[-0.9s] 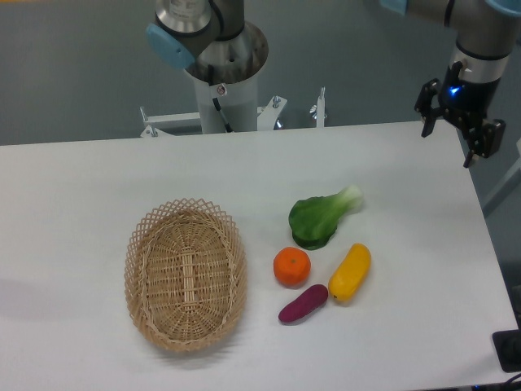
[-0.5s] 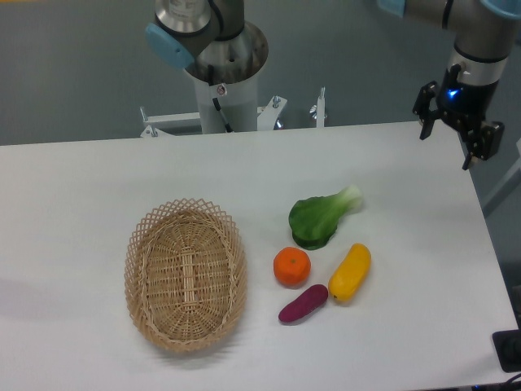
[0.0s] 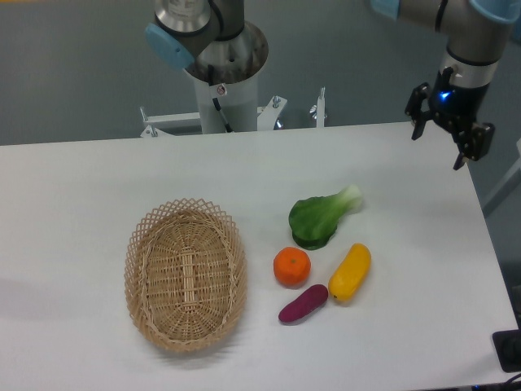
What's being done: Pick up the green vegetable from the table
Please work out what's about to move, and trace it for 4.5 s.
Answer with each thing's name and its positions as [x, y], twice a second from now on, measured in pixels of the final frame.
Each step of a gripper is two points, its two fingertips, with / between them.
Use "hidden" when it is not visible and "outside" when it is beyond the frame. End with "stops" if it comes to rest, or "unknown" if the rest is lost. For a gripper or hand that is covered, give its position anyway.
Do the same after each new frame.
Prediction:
green bok choy: [322, 218] [322, 218] [322, 218] [322, 218] [322, 218] [322, 218] [322, 218] [335, 218] [351, 217] [362, 216]
gripper: [457, 165]/[418, 138] [432, 168]/[394, 143] [388, 197]/[355, 173] [374, 199]/[346, 171] [365, 205]/[338, 177] [362, 202]/[345, 185] [361, 199]/[350, 188] [370, 198]/[361, 189] [388, 195]/[379, 187] [409, 194]/[397, 187]

